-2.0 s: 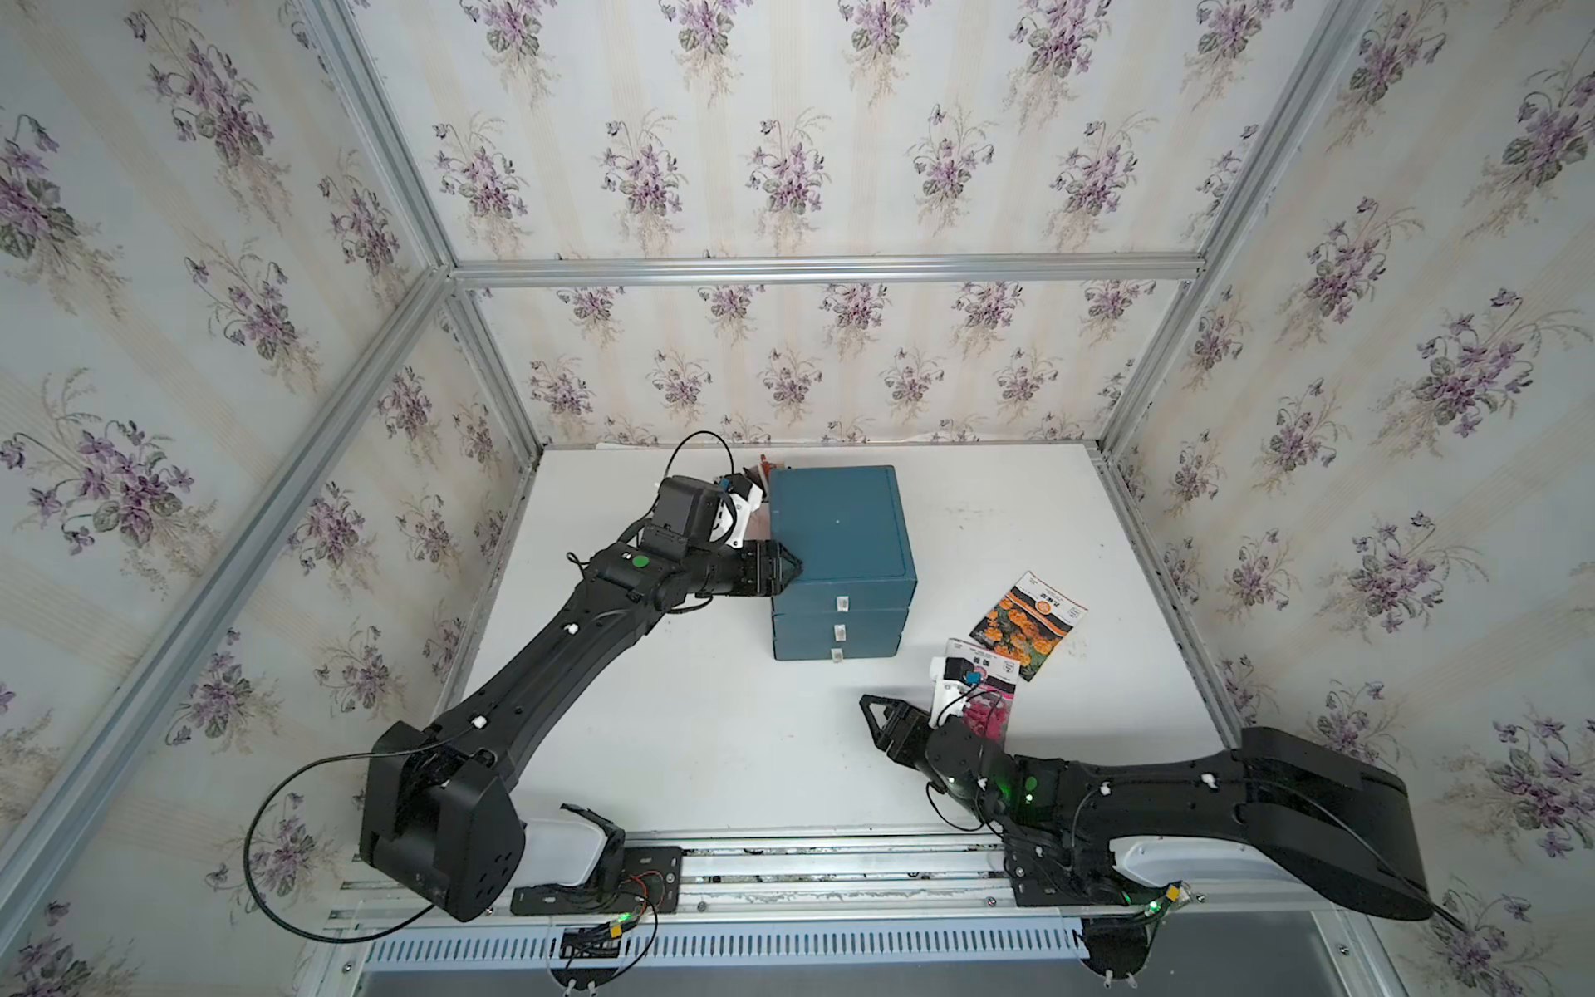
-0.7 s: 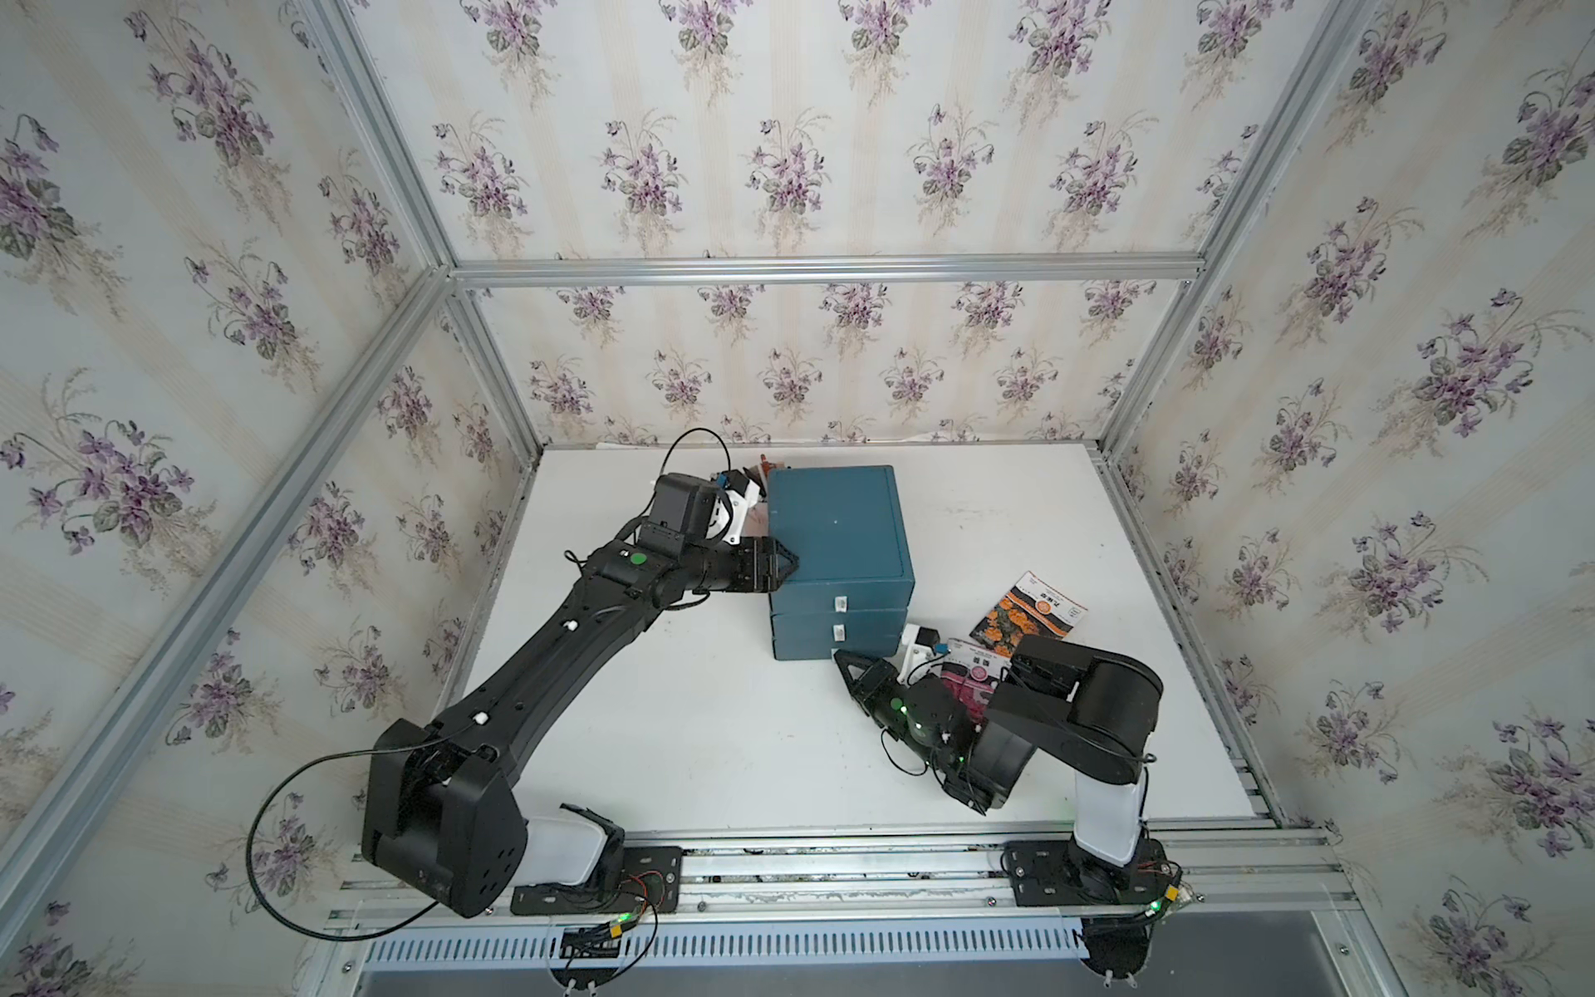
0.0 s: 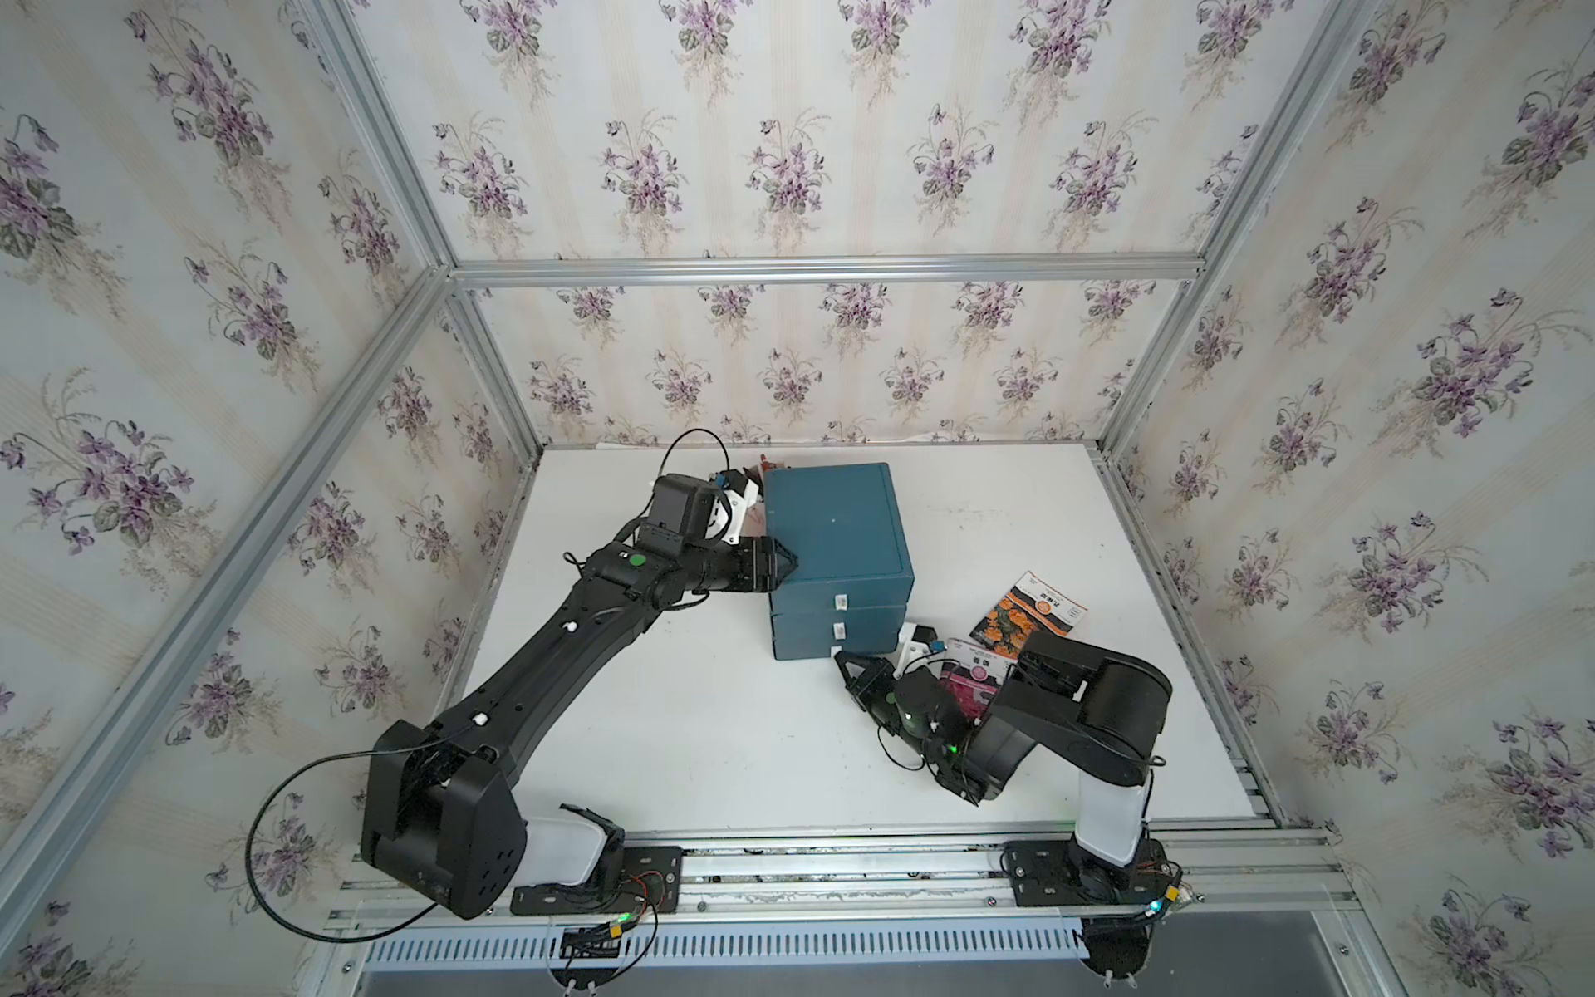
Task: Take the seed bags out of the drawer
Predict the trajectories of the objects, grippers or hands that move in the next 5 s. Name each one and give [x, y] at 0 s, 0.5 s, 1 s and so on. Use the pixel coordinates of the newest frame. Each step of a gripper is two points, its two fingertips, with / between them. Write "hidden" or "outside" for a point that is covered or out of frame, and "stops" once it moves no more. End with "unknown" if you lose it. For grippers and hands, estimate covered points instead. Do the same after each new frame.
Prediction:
teal drawer: [835, 608] [837, 651] [840, 675] stops
mixed-flower seed bag: hidden [847, 643] [852, 665] [854, 674] [851, 680] [848, 680] [837, 680] [815, 683] [811, 679] [814, 676] [843, 668]
robot's right gripper: [837, 657]/[838, 657] [843, 704]/[844, 705] [855, 732]/[857, 732] [833, 754]/[870, 757] [849, 676]/[894, 680] [838, 682]/[882, 682] [838, 688]/[881, 689] [829, 681]/[846, 681] [823, 684]/[861, 685] [831, 680]/[834, 681] [824, 673]/[826, 673]

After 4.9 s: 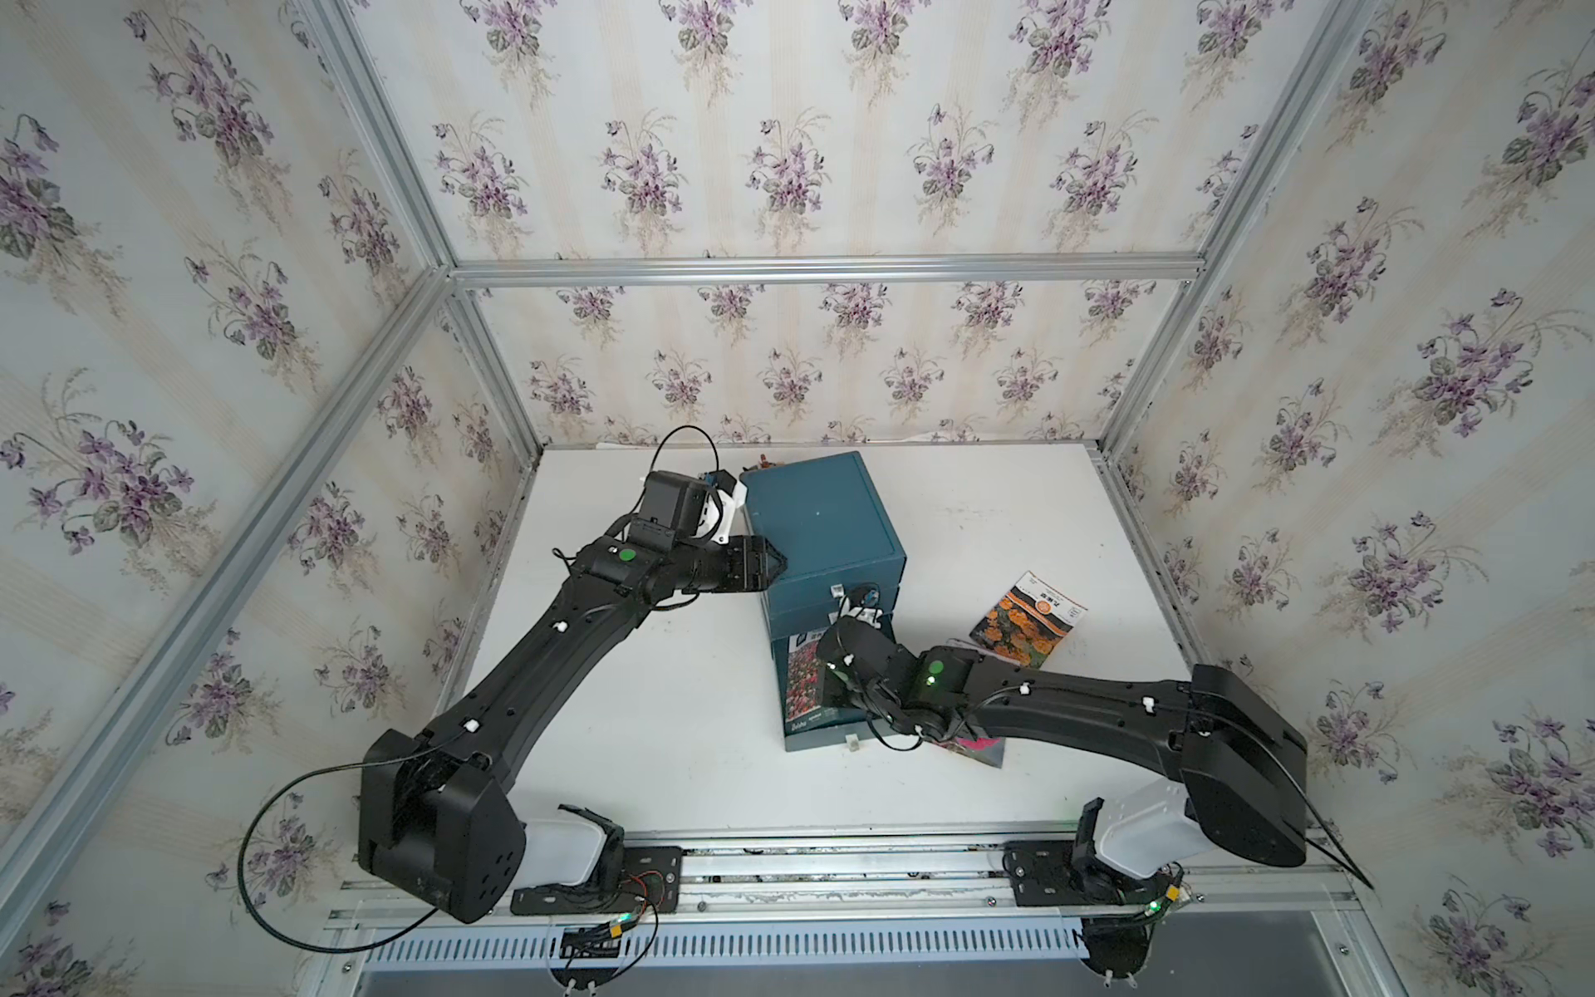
teal drawer: [842, 683] [842, 683] [842, 683] [842, 683] [842, 683] [846, 683] [847, 663] [845, 629] [843, 605] stops
mixed-flower seed bag: [822, 673] [924, 650] [994, 650] stops
robot's left gripper: [747, 566]/[784, 564] [748, 564]/[785, 562] [748, 564]/[785, 562] [745, 560]/[785, 558] [745, 530]/[786, 525] [778, 517]/[809, 519] [780, 520]/[807, 523] [778, 524]/[803, 528] [778, 527]/[803, 532] [776, 531]/[805, 538] [748, 507]/[790, 517]
robot's right gripper: [823, 671]/[825, 671] [901, 653]/[902, 653] [1031, 651]/[1033, 652] [978, 632]/[1037, 662] [867, 789]/[921, 774] [838, 763]/[880, 754] [824, 728]/[845, 723] [825, 668]/[846, 664] [787, 654]/[835, 639] [775, 654]/[828, 632] [842, 601]/[915, 591]

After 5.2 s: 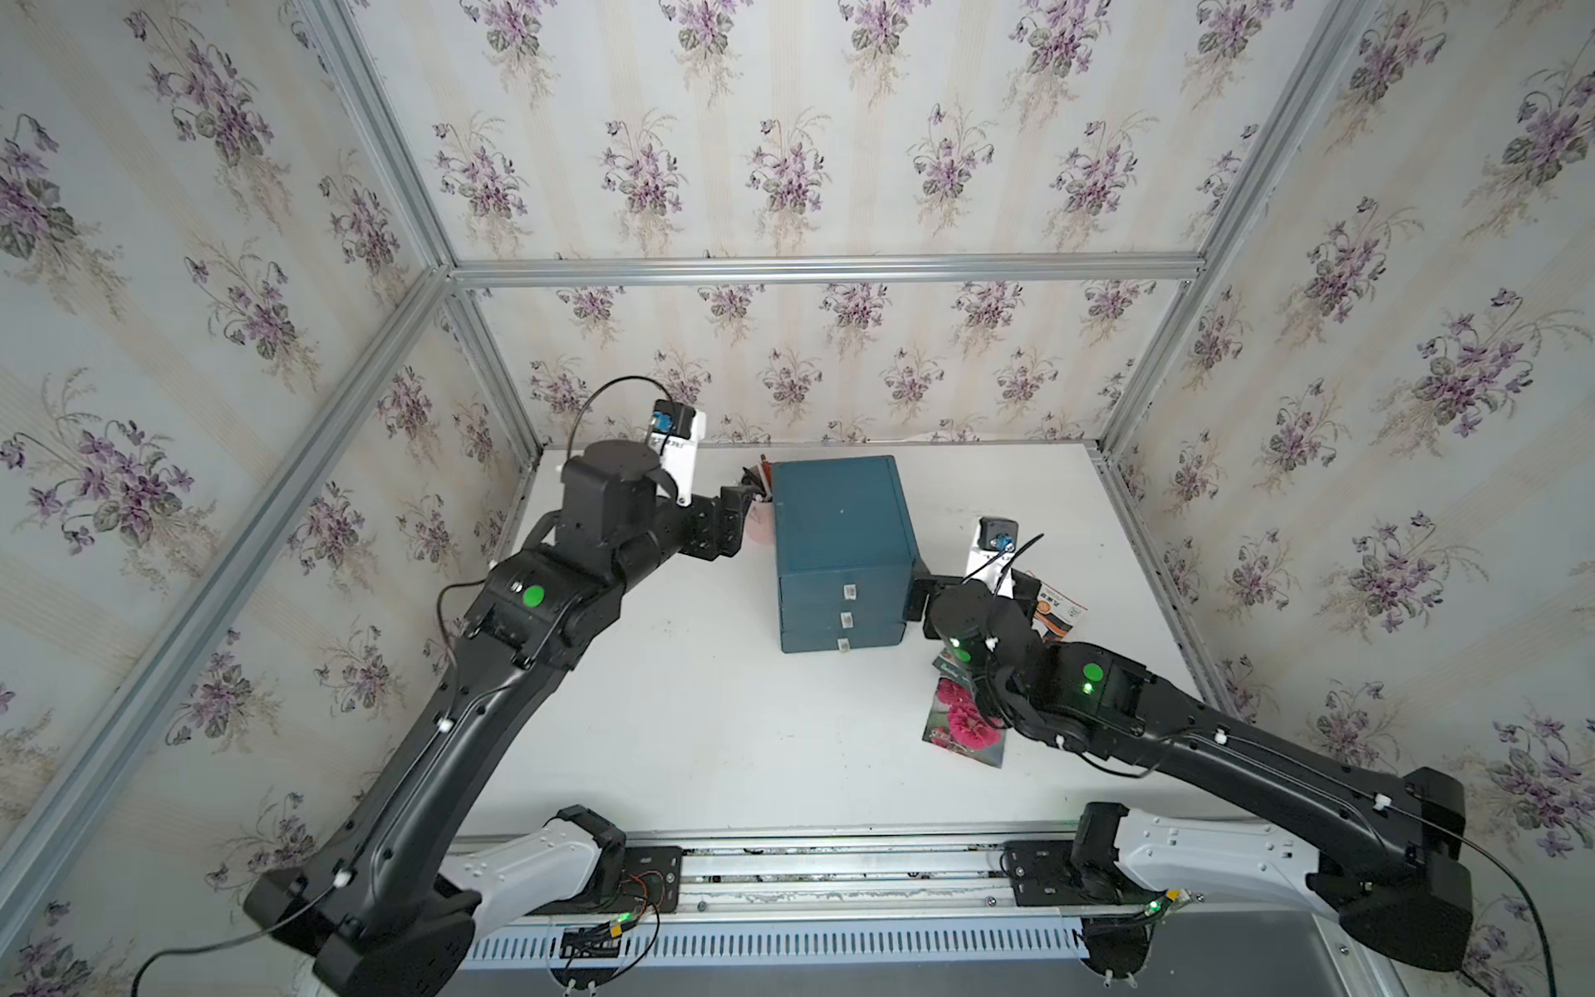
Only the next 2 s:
robot's left gripper: [690, 476]/[750, 488] [539, 545]/[609, 531] [547, 596]/[609, 581] [593, 585]/[653, 582] [595, 579]/[655, 576]
robot's right gripper: [913, 562]/[989, 565] [1084, 571]/[1149, 610] [1076, 589]/[1136, 620] [1024, 566]/[1086, 577] [1027, 564]/[1089, 576]

